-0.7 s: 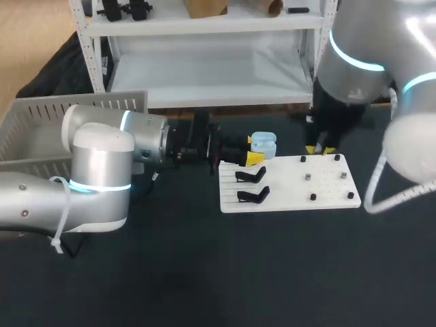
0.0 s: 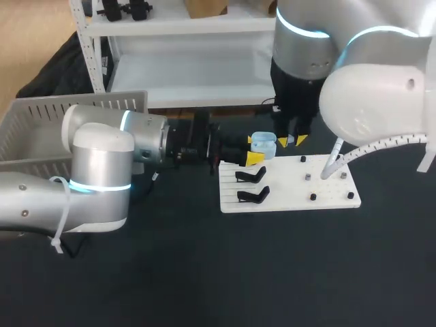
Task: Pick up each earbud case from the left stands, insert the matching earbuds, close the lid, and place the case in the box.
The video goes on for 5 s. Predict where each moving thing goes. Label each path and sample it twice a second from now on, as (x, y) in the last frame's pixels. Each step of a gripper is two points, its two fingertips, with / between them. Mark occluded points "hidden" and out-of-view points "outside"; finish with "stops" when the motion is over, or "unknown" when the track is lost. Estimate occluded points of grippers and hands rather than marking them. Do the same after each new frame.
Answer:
light blue earbud: (291, 140) (282, 140) (275, 140) (268, 139) (262, 138) stops
robot's right gripper: (287, 143)/(296, 142) (281, 143)/(290, 142) (267, 143)/(275, 141) (260, 139)/(267, 137) (258, 139)/(266, 137) stops

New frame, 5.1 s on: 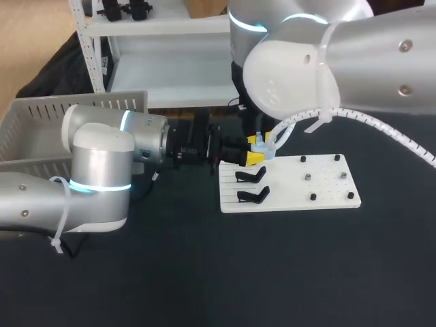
light blue earbud case: (263, 146) (263, 146) (263, 146) (263, 146) (262, 146) (262, 146) (243, 134) (192, 106) (134, 93) (105, 94) (106, 114)
robot's left gripper: (263, 148)/(263, 156) (264, 148)/(264, 156) (264, 148)/(264, 156) (264, 148)/(264, 156) (264, 148)/(264, 156) (264, 148)/(264, 156) (248, 134)/(249, 141) (191, 104)/(193, 112) (125, 95)/(129, 100) (100, 94)/(106, 98) (99, 107)/(105, 111)
robot's right gripper: (257, 142)/(264, 140) (255, 143)/(265, 141) (253, 129)/(276, 125) (265, 120)/(307, 116) (267, 134)/(307, 130) (267, 133)/(308, 129) (282, 120)/(323, 116) (290, 132)/(331, 128) stops

